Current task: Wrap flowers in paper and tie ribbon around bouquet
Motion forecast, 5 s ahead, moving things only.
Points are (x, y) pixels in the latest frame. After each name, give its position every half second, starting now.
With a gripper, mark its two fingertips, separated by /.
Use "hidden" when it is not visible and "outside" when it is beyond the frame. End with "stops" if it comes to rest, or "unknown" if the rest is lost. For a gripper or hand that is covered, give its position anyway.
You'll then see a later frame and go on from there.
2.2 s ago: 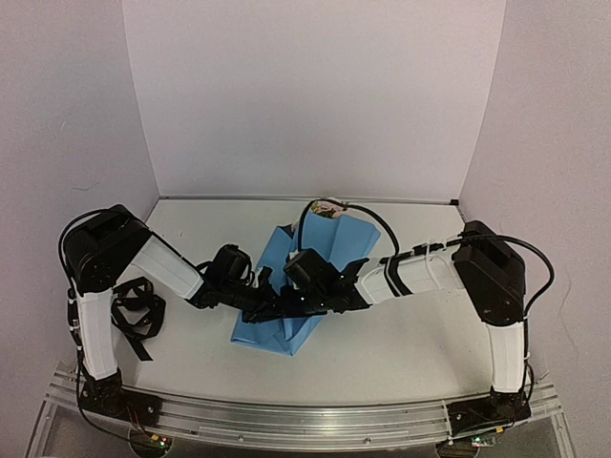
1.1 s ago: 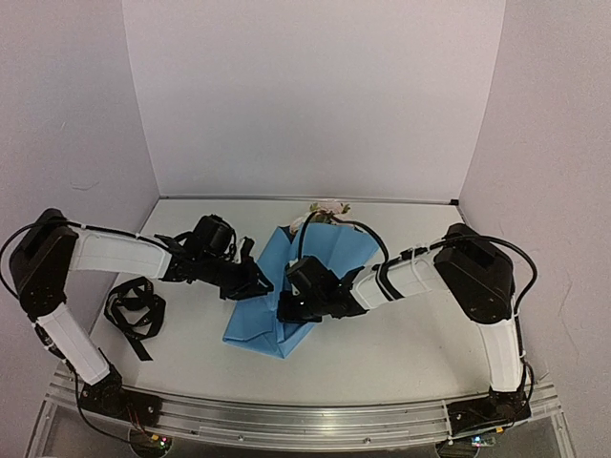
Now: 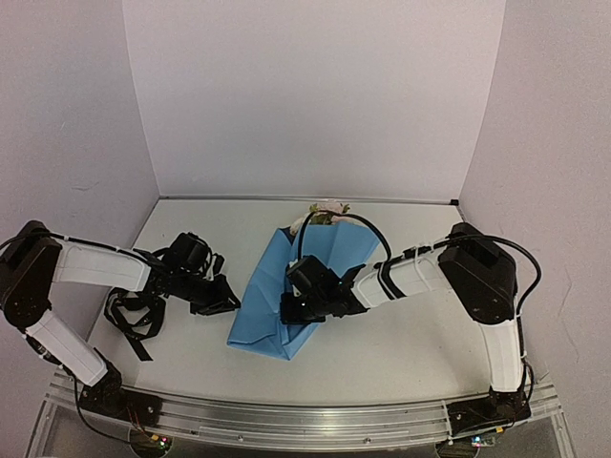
left gripper: (241, 303)/(239, 307) (245, 313)/(244, 317) (256, 317)/(254, 320) (262, 316)/(261, 320) (266, 314)/(265, 318) (267, 313)/(265, 317) (264, 293)/(258, 299) (271, 271)/(262, 280) (273, 277)/(265, 285) (273, 279)/(269, 282) (273, 280)/(271, 283)
right gripper: (282, 321)/(285, 323) (284, 322)/(287, 324) (285, 318)/(289, 321) (277, 318)/(281, 321) (274, 323)/(277, 326) (272, 329)/(276, 331) (270, 330)/(274, 332) (270, 330)/(274, 332) (270, 330)/(274, 332) (268, 324)/(274, 329) (269, 317)/(279, 325)

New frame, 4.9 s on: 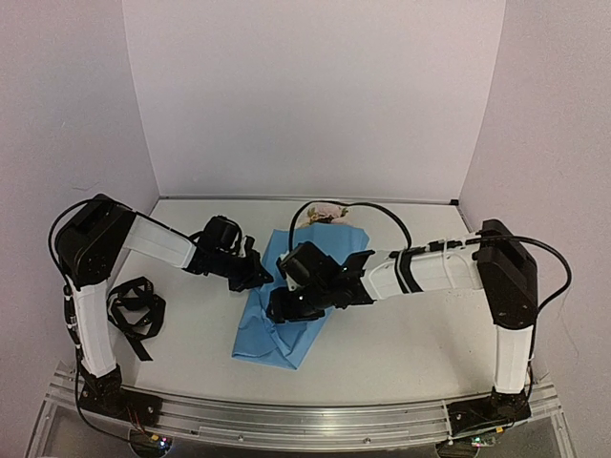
left gripper: (274, 279)/(272, 282) (271, 283)/(269, 286) (269, 285)/(267, 288) (268, 283)/(263, 287) (265, 289)/(258, 295) (260, 297)/(252, 304) (263, 304)/(254, 313) (265, 311)/(260, 318) (262, 317)/(259, 321) (258, 322)/(256, 325) (256, 324)/(254, 327)
right gripper: (266, 314)/(277, 323) (278, 324)/(286, 331) (272, 334)/(279, 342) (268, 337)/(274, 345) stops

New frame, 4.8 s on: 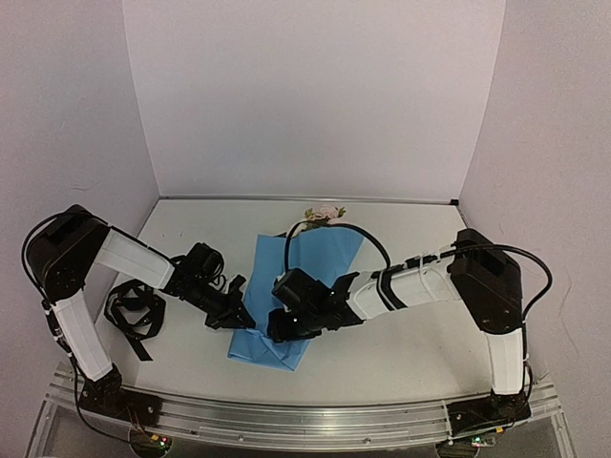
left gripper: (256, 324)/(254, 327) (255, 324)/(253, 327) (256, 324)/(254, 327) (261, 323)/(259, 326) (267, 321)/(265, 325) (273, 320)/(270, 323) (266, 324)/(263, 328) (259, 328)/(256, 332) (263, 326)/(260, 330) (273, 328)/(269, 332) (269, 338)/(265, 342)
right gripper: (268, 336)/(275, 343) (266, 335)/(273, 342) (265, 335)/(271, 342) (267, 340)/(274, 347) (270, 345)/(276, 352) (272, 350)/(278, 357) stops

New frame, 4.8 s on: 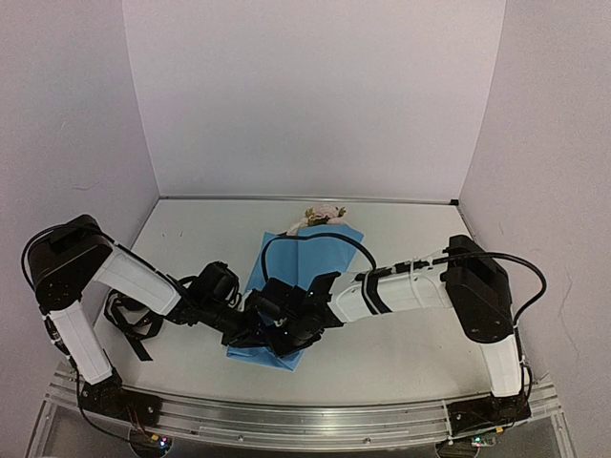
left gripper: (273, 341)/(269, 344) (260, 332)/(256, 336) (250, 326)/(246, 330) (255, 328)/(252, 332) (259, 330)/(257, 334) (262, 331)/(260, 335) (262, 331)/(260, 335) (263, 331)/(261, 335) stops
right gripper: (272, 350)/(278, 357) (272, 350)/(278, 357) (273, 350)/(279, 357) (277, 349)/(283, 356) (282, 348)/(287, 355) (295, 332)/(300, 338) (298, 328)/(303, 332) (292, 334)/(297, 337) (290, 332)/(295, 336) (304, 321)/(310, 326) (318, 305)/(324, 311)

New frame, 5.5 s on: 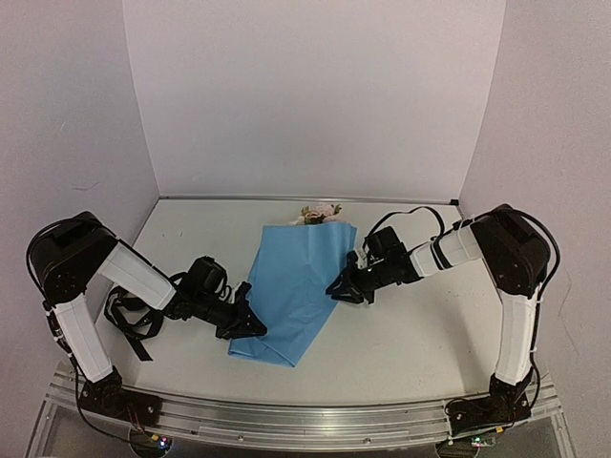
left gripper: (267, 331)/(265, 335) (268, 330)/(266, 334) (269, 330)/(267, 334) (270, 329)/(268, 334) (270, 329)/(268, 334) (270, 329)/(268, 334) (270, 329)/(268, 334) (270, 317)/(267, 321) (263, 273)/(259, 279) (259, 275)/(256, 280) (266, 282)/(262, 287)
right gripper: (326, 291)/(331, 298) (334, 271)/(339, 278) (326, 250)/(331, 258) (323, 261)/(328, 270) (330, 255)/(335, 263) (339, 244)/(343, 252) (349, 233)/(352, 242) (355, 220)/(363, 232) (338, 228)/(355, 240) (319, 262)/(337, 269) (317, 274)/(332, 279)

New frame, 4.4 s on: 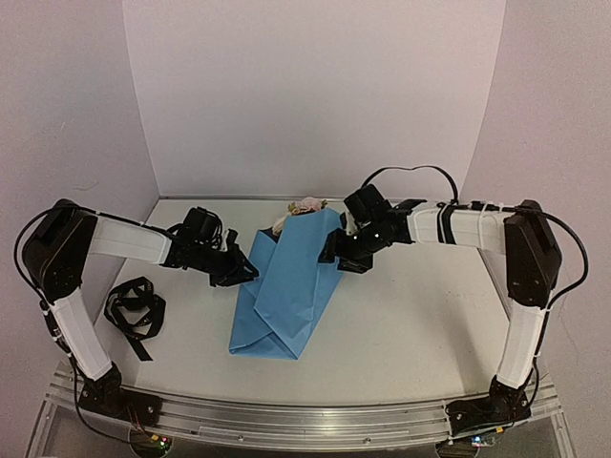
blue wrapping paper: (290, 282) (299, 284) (307, 286) (315, 287) (321, 287) stops
pink artificial flowers: (297, 239) (303, 239) (308, 238) (314, 238) stops
left gripper: (259, 274)/(255, 280) (265, 281)/(261, 287) (271, 289)/(268, 294) (277, 295)/(274, 300) (283, 298)/(280, 302) (282, 302)/(279, 306) (289, 308)/(286, 312) (293, 308)/(290, 312) (294, 308)/(291, 312) (294, 304)/(291, 309) (287, 293)/(282, 299)
right gripper: (319, 260)/(338, 268) (317, 272)/(333, 278) (315, 284)/(328, 288) (312, 296)/(322, 298) (304, 308)/(311, 311) (301, 315)/(308, 318) (301, 319)/(308, 322) (302, 327)/(308, 330) (309, 336)/(314, 338) (307, 336)/(313, 337) (306, 325)/(313, 328)

